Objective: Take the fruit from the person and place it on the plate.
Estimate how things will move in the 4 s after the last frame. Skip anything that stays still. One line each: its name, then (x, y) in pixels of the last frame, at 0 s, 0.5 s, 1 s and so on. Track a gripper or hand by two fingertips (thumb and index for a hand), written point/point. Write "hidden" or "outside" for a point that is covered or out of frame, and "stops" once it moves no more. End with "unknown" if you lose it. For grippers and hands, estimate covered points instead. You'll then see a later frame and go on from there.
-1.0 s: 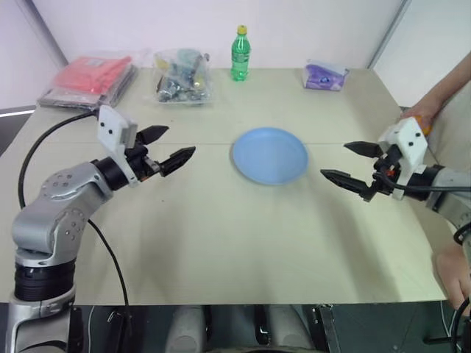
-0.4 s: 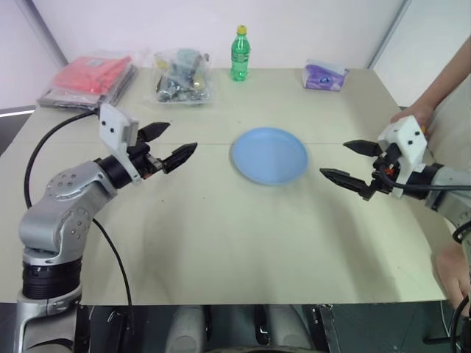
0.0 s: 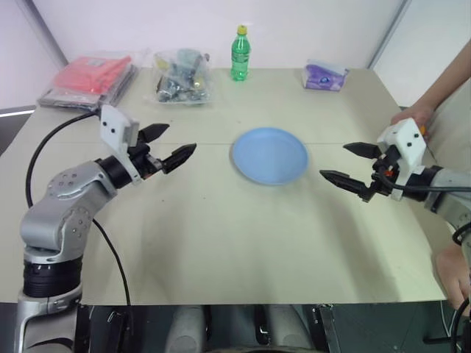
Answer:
orange fruit: (409, 133) (352, 108) (295, 95) (263, 87) (265, 87) (267, 93) (268, 118) (269, 143) (269, 163)
left gripper: (170, 125)/(197, 144) (172, 123)/(198, 142) (173, 122)/(200, 142) (174, 120)/(201, 140) (175, 116)/(202, 137) (174, 117)/(201, 137) (170, 120)/(198, 141) (166, 124)/(194, 144) (164, 126)/(192, 146)
right gripper: (343, 146)/(319, 171) (343, 146)/(319, 171) (337, 132)/(311, 152) (301, 112)/(277, 107) (279, 91)/(266, 91) (270, 93)/(255, 94) (272, 115)/(257, 119) (275, 137)/(258, 144) (277, 154)/(258, 164)
hand on the left: (415, 131)/(392, 127) (360, 100)/(341, 96) (307, 88)/(279, 89) (277, 81)/(242, 86) (282, 81)/(245, 87) (290, 86)/(254, 90) (321, 103)/(296, 103) (353, 119)/(338, 117) (369, 131)/(361, 126)

